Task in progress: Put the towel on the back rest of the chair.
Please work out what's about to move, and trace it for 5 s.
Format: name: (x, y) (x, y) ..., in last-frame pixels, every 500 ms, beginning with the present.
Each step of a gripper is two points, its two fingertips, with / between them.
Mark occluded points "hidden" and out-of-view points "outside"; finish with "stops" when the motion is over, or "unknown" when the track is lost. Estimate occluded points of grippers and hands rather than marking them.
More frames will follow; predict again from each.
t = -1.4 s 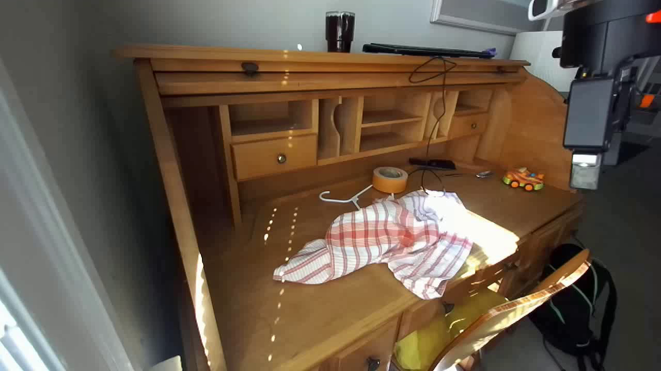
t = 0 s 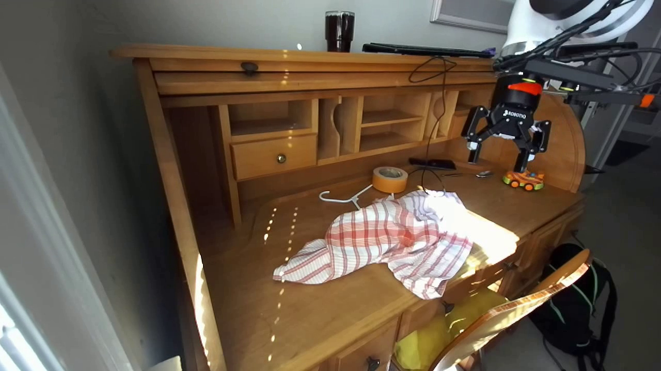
red and white plaid towel: (390, 243) (390, 243) (390, 243) (390, 243) (390, 243) (390, 243) (390, 243) (391, 244) (407, 248) (444, 258) (481, 267)
gripper: (517, 173)/(475, 165) (512, 177)/(470, 168) (493, 199)/(457, 183) (485, 212)/(454, 195) (481, 210)/(451, 194) (472, 227)/(444, 210) (464, 231)/(445, 220) (453, 229)/(450, 227) (472, 227)/(469, 226) (546, 249)/(542, 248) (618, 222)/(613, 221)

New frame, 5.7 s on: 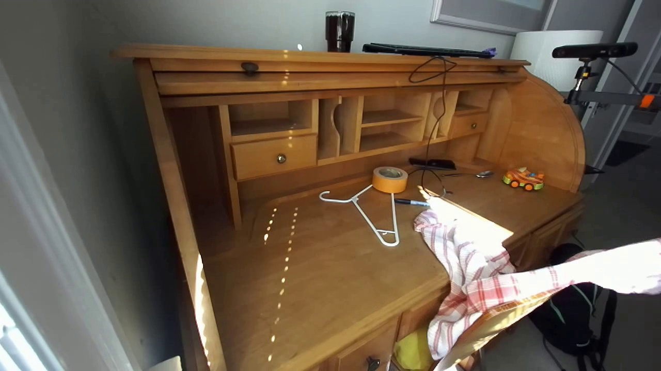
red and white plaid towel: (507, 275) (532, 263) (537, 269) (538, 273) (538, 276) (535, 278) (526, 279) stops
gripper: outside outside outside outside outside outside (653, 300)/(657, 334) (633, 258)/(618, 272) (620, 209)/(594, 211) (608, 178)/(579, 173) (594, 152)/(565, 144)

